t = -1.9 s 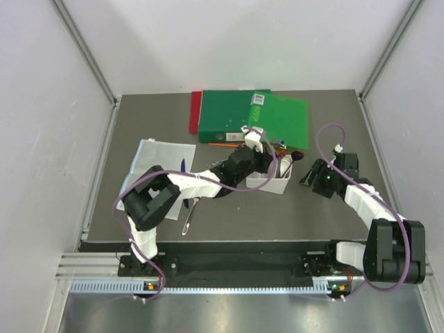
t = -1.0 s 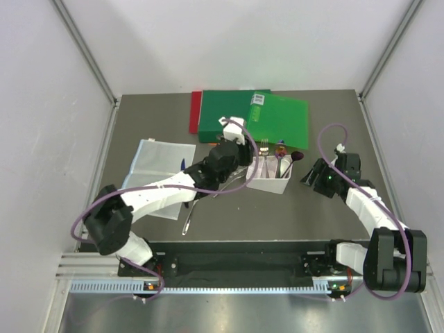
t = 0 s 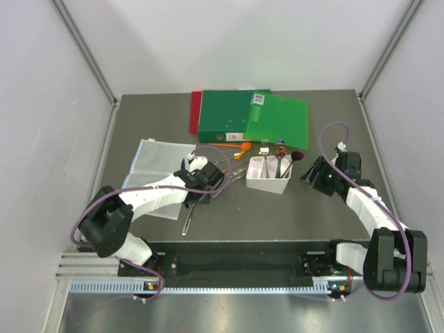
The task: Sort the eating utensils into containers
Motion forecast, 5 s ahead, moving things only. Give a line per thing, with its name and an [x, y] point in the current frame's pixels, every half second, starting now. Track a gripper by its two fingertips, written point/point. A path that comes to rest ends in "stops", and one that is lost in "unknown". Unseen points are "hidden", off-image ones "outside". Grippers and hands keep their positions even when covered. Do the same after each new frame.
silver fork: [191, 212] [191, 212] [192, 212] [196, 211] [197, 210] [201, 212] [203, 214] [204, 212] [206, 208] [212, 204] [212, 203]
robot's left gripper: [190, 199]/[202, 199] [187, 205]/[198, 205] [196, 202]/[201, 202] [200, 202]/[205, 202] [201, 202]/[206, 201] [202, 203]/[203, 203] [203, 204]/[203, 204] [203, 206]/[203, 206] [206, 199]/[206, 199] [213, 194]/[213, 194] [211, 198]/[214, 199]

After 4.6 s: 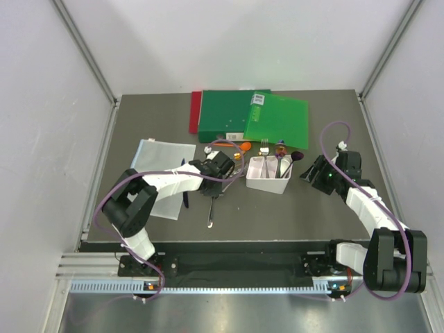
silver fork: [213, 203] [212, 203] [209, 200] hidden hidden [264, 143] [271, 154] [270, 158] stops
robot's left gripper: [213, 194]/[214, 195] [212, 199]/[213, 199] [210, 199]/[210, 199] [213, 179]/[213, 179] [248, 147]/[248, 147] [265, 137]/[265, 137] [275, 150]/[275, 150] [275, 154]/[275, 154] [268, 161]/[270, 161] [257, 158]/[266, 160] [225, 154]/[240, 158]

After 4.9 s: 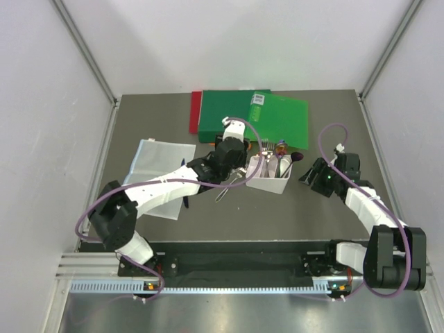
silver fork: [232, 183] [232, 183] [231, 184] [227, 191] [224, 198] [223, 203] [226, 206] [227, 204] [222, 204] [237, 177] [254, 147]
robot's left gripper: [228, 149]/[243, 152] [221, 176]/[235, 182] [226, 181]/[238, 186] [233, 182]/[235, 183] [229, 190]/[229, 190] [217, 206]/[217, 206] [224, 203]/[228, 204] [229, 201]/[229, 201] [221, 200]/[221, 200] [231, 179]/[231, 179] [256, 141]/[256, 141]

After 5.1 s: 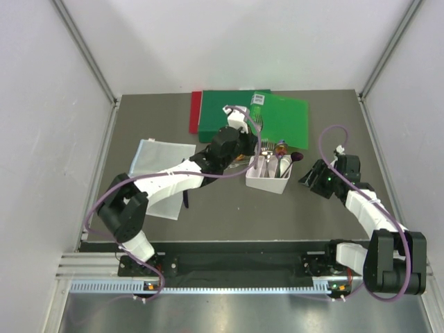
silver fork: [257, 142] [266, 144] [271, 152] [269, 156] [267, 157] stops
robot's left gripper: [258, 138]/[258, 138] [267, 139]/[267, 139] [272, 150]/[272, 150] [265, 158]/[269, 159] [255, 151]/[264, 154] [217, 151]/[227, 156] [217, 155]/[226, 162] [215, 150]/[224, 157] [218, 149]/[227, 157] [215, 147]/[222, 154] [218, 150]/[224, 156]

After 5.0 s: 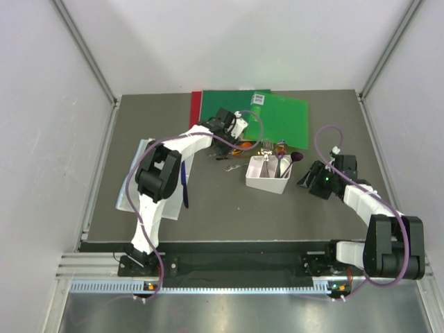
gold spoon with silver handle: [226, 153] [225, 156] [219, 166] [216, 176] [239, 174] [278, 153] [283, 152] [285, 153] [283, 163] [282, 170] [282, 171]
robot's left gripper: [219, 150]/[225, 156] [224, 157]/[225, 158] [218, 170]/[218, 170] [214, 173]/[214, 173] [239, 178]/[239, 178] [275, 153]/[275, 153] [285, 151]/[285, 151] [288, 150]/[288, 150] [284, 164]/[285, 164] [277, 163]/[283, 167] [228, 145]/[237, 151]

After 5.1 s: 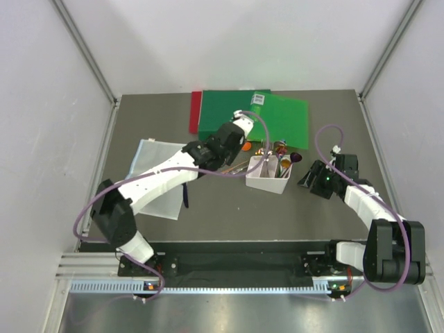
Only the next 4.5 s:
ornate silver utensil: [243, 167] [243, 167] [243, 167] [243, 168] [241, 170] [230, 182] [221, 192] stops
copper utensil: [242, 162] [242, 162] [242, 162] [244, 164] [243, 170] [230, 184] [221, 195] stops
robot's left gripper: [221, 147]/[229, 152] [227, 160]/[234, 166] [238, 166]/[243, 172] [240, 164]/[245, 170] [241, 173]/[241, 174] [226, 187]/[227, 188] [209, 196]/[217, 201] [220, 182]/[228, 187] [220, 181]/[228, 185] [222, 183]/[225, 184]

